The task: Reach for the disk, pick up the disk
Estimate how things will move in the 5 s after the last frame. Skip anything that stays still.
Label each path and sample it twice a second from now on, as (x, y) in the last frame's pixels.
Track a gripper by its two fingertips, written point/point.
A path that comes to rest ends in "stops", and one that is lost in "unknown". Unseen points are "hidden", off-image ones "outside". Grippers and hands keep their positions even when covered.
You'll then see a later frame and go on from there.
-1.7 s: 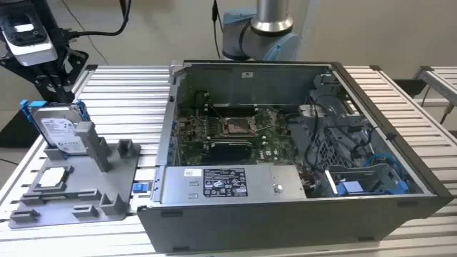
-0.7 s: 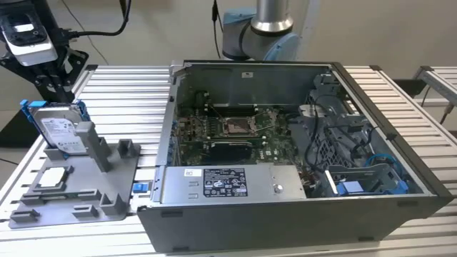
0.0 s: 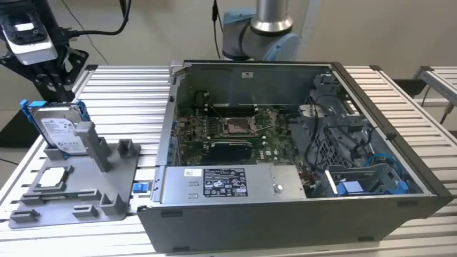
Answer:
gripper: (70, 100)/(70, 100) (66, 95)/(66, 95) (57, 92)/(57, 92) (45, 91)/(45, 91) (33, 92)/(33, 92) (26, 92)/(26, 92) (26, 92)/(26, 92) (26, 92)/(26, 92) (26, 92)/(26, 92) (27, 92)/(27, 92) (32, 92)/(32, 92)

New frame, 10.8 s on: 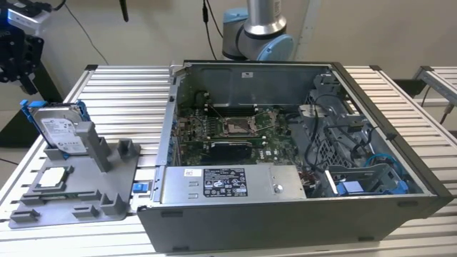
gripper: (33, 94)/(33, 94) (33, 94)/(33, 94) (33, 95)/(33, 95) (34, 95)/(34, 95) (35, 96)/(35, 96) (47, 78)/(15, 105) (47, 78)/(15, 105) (48, 82)/(18, 108) (49, 85)/(22, 112) (50, 89)/(25, 116) (51, 92)/(29, 119)

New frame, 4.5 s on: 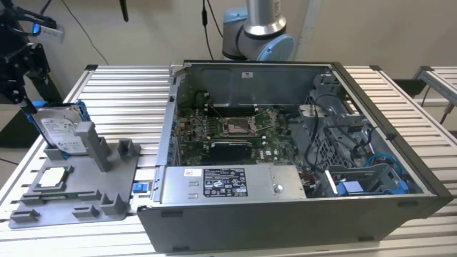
gripper: (50, 89)/(25, 116) (51, 92)/(29, 119) (53, 96)/(32, 123) (54, 99)/(35, 126) (55, 101)/(36, 128) (55, 101)/(36, 128) (55, 101)/(37, 129) (56, 103)/(38, 130) (57, 105)/(39, 132) (58, 108)/(40, 135) (60, 109)/(42, 137)

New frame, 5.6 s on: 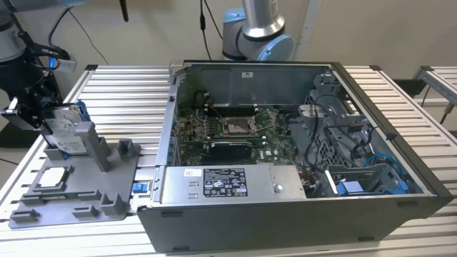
gripper: (61, 110)/(44, 138) (61, 111)/(45, 139) (61, 111)/(45, 139) (62, 112)/(45, 139) (62, 112)/(46, 139) (64, 112)/(47, 139) (59, 129)/(59, 129) stops

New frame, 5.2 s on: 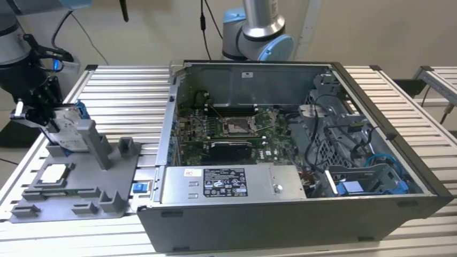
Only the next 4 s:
hard disk in blue caddy: (64, 127) (63, 125) (63, 123) (62, 122) (61, 119) (60, 116) (58, 113) (57, 110) (56, 109)
gripper: (59, 129)/(59, 129) (59, 129)/(59, 129) (58, 127)/(58, 127) (56, 124)/(56, 124) (53, 120)/(53, 120) (51, 117)/(51, 117) (49, 113)/(49, 113) (47, 110)/(47, 110) (45, 107)/(45, 107)

